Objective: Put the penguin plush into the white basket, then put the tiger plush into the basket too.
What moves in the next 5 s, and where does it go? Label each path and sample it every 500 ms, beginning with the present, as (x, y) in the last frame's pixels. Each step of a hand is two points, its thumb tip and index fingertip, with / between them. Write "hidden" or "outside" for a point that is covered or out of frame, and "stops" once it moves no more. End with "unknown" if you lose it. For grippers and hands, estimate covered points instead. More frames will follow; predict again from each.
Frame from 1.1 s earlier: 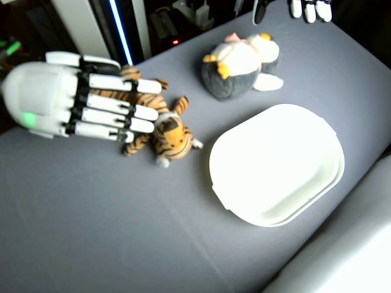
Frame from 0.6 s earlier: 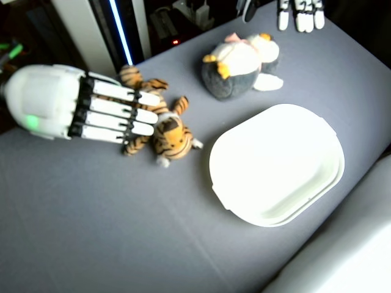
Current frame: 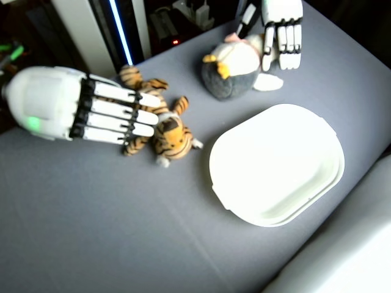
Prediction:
grey and white penguin plush: (241, 66) (248, 61) (274, 65) (302, 98) (304, 123) (302, 126) (302, 126) (302, 126) (302, 126) (304, 127) (306, 127)
striped tiger plush: (156, 116) (156, 116) (156, 116) (156, 116) (156, 116) (156, 116) (159, 117) (159, 121) (175, 137) (231, 166) (248, 175)
left robot hand: (123, 89)/(160, 102) (123, 89)/(159, 102) (123, 89)/(159, 104) (123, 88)/(159, 106) (123, 85)/(160, 100) (125, 78)/(162, 82) (135, 85)/(168, 89) (141, 95)/(168, 106) (160, 102)/(182, 112) (223, 129)/(248, 136) (244, 111)/(293, 119)
right robot hand: (239, 38)/(266, 70) (254, 40)/(271, 63) (280, 37)/(304, 61) (304, 64)/(340, 89) (296, 73)/(346, 87) (273, 42)/(322, 38) (262, 27)/(310, 13) (262, 27)/(312, 12) (262, 27)/(310, 15) (261, 30)/(308, 20) (261, 32)/(308, 23)

